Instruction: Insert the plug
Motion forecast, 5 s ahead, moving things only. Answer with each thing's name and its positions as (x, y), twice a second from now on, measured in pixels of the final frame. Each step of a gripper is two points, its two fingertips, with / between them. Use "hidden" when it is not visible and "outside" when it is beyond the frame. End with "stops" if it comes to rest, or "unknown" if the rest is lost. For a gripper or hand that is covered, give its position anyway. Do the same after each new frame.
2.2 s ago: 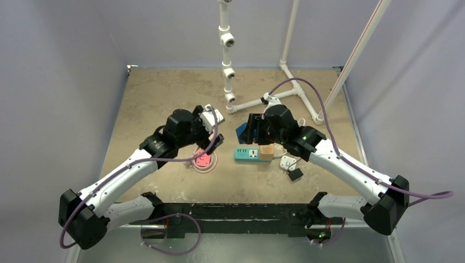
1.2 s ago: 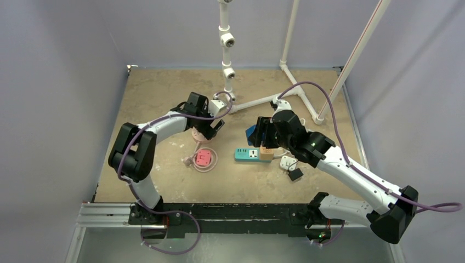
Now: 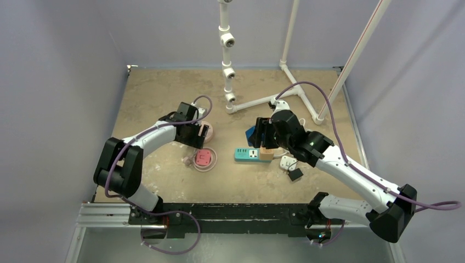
blue cube adapter: (254, 136) (254, 136) (254, 136) (254, 137) (248, 144) (228, 158) (216, 163) (214, 163) (213, 163) hidden hidden
round pale pink socket: (203, 132) (202, 133) (207, 141) (207, 155) (211, 161) stops
pink plug on coiled cord: (203, 158) (203, 158) (191, 160) (181, 165) stops
robot's left gripper: (187, 142)/(202, 147) (195, 145)/(200, 148) (193, 147)/(193, 150) (192, 156)/(190, 158) (208, 141)/(197, 155) (177, 113)/(185, 132) (169, 123)/(184, 133) (166, 126)/(182, 134) stops
robot's right gripper: (251, 138)/(264, 137) (251, 138)/(264, 137) (251, 138)/(264, 137) (252, 139)/(265, 138) (244, 150)/(257, 147) (222, 162)/(235, 156) (213, 166)/(226, 159) stops

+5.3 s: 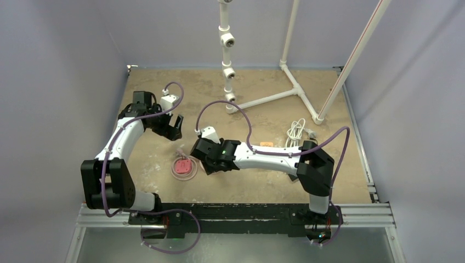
pink plug on coiled cord: (183, 166) (183, 166) (183, 166) (183, 168) (182, 169) (181, 170) (180, 171) (181, 171) (182, 171) (184, 174) (188, 179)
robot's left gripper: (165, 127)/(181, 136) (165, 127)/(181, 136) (165, 128)/(181, 136) (165, 128)/(181, 136) (165, 127)/(182, 136) (166, 128)/(182, 137) (167, 128)/(183, 137) (168, 130)/(183, 139) (168, 133)/(183, 142) (164, 147)/(177, 159) (176, 156)/(182, 173)
robot's right gripper: (210, 166)/(223, 159) (210, 167)/(222, 160) (210, 168)/(222, 161) (210, 169)/(223, 163) (210, 171)/(223, 164) (210, 172)/(221, 164) (210, 173)/(222, 165) (217, 177)/(233, 163) (213, 164)/(223, 158) (217, 170)/(217, 170) (230, 155)/(230, 155)

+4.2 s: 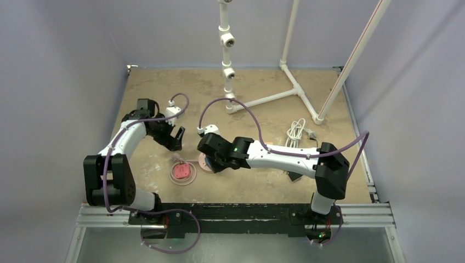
blue cube adapter: (213, 161) (214, 160) (214, 158) (213, 157) (211, 157) (208, 154) stops
round pale pink socket: (210, 161) (209, 160) (208, 159) (207, 159) (206, 158) (201, 158) stops
pink plug on coiled cord: (182, 171) (185, 176) (189, 180) stops
robot's left gripper: (167, 138)/(181, 148) (169, 150)/(179, 165) (179, 157)/(183, 175) (183, 158)/(186, 176) (179, 142)/(184, 161) (178, 144)/(183, 161) (176, 141)/(183, 156) (176, 133)/(183, 149) stops
robot's right gripper: (214, 165)/(218, 163) (221, 166)/(221, 166) (226, 151)/(226, 151) (226, 146)/(235, 143) (222, 159)/(225, 158) (219, 156)/(220, 156) (225, 139)/(240, 137) (279, 154)/(296, 162) (286, 164)/(298, 173) (287, 167)/(294, 172) (289, 164)/(298, 172)

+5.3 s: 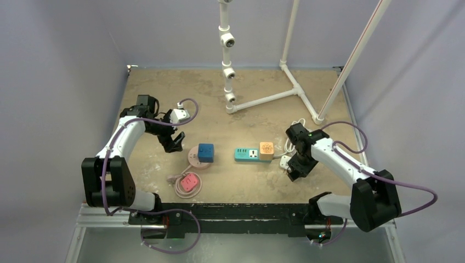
black power adapter: (295, 174) (295, 174) (295, 174) (290, 165) (283, 149) (262, 128) (233, 118) (217, 118) (200, 126) (190, 134) (188, 134)
robot's left gripper: (175, 133)/(182, 149) (175, 134)/(182, 150) (175, 134)/(181, 150) (175, 132)/(181, 148) (175, 123)/(182, 140) (177, 114)/(184, 133) (166, 99)/(178, 111) (174, 101)/(182, 112) (172, 90)/(179, 117) (186, 107)/(183, 135) (188, 122)/(184, 138)
robot's right gripper: (294, 170)/(301, 175) (295, 170)/(301, 175) (293, 168)/(301, 174) (291, 173)/(298, 177) (286, 157)/(291, 160) (269, 112)/(275, 115) (217, 113)/(223, 112) (218, 113)/(224, 110) (199, 120)/(203, 114) (191, 135)/(193, 129) (184, 136)/(186, 131)

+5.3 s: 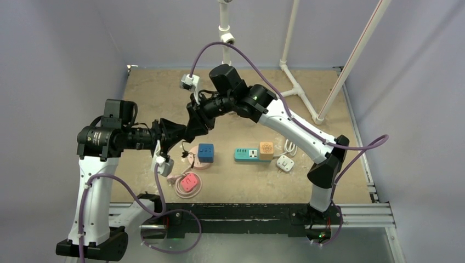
black power adapter: (187, 134) (193, 125) (201, 114) (203, 113) (203, 113) (203, 108) (203, 101) (217, 118) (219, 130) (222, 135) (226, 131)
robot's left gripper: (187, 129)/(185, 136) (191, 123)/(192, 131) (197, 107)/(199, 114) (197, 114)/(198, 121) (198, 110)/(199, 117) (199, 114)/(200, 121) (195, 104)/(201, 129) (177, 104)/(190, 127) (184, 144)/(184, 168) (185, 154)/(184, 166) (191, 164)/(190, 165)
robot's right gripper: (184, 135)/(186, 130) (202, 121)/(209, 103) (211, 121)/(216, 101) (207, 117)/(211, 101) (209, 122)/(213, 103) (203, 120)/(205, 108) (202, 103)/(205, 99) (216, 117)/(221, 115) (213, 135)/(217, 134) (219, 127)/(224, 126) (228, 126)/(233, 125)

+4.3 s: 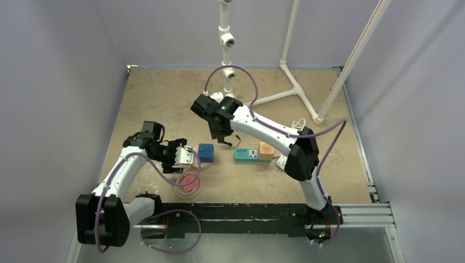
blue cube adapter: (206, 153) (208, 155) (211, 157) (215, 157) (220, 157) stops
round pale pink socket: (200, 157) (203, 159) (206, 162) (210, 162) (214, 161) stops
pink plug on coiled cord: (189, 182) (193, 186) (196, 190) (200, 190) stops
black power adapter: (220, 137) (225, 133) (229, 128) (219, 134) (207, 142) (208, 153) (207, 155) (208, 157) stops
robot's left gripper: (185, 152)/(183, 169) (188, 162)/(188, 164) (195, 170)/(195, 171) (202, 164)/(200, 169) (183, 145)/(184, 155) (184, 150)/(185, 159) (183, 153)/(183, 162) (182, 157)/(181, 166) (183, 159)/(182, 168) (184, 162)/(182, 171) (184, 166)/(181, 174)
robot's right gripper: (219, 135)/(224, 133) (224, 125)/(229, 124) (228, 125)/(233, 124) (221, 123)/(226, 122) (204, 137)/(209, 136) (205, 149)/(210, 148) (204, 152)/(209, 151) (207, 157)/(212, 156) stops

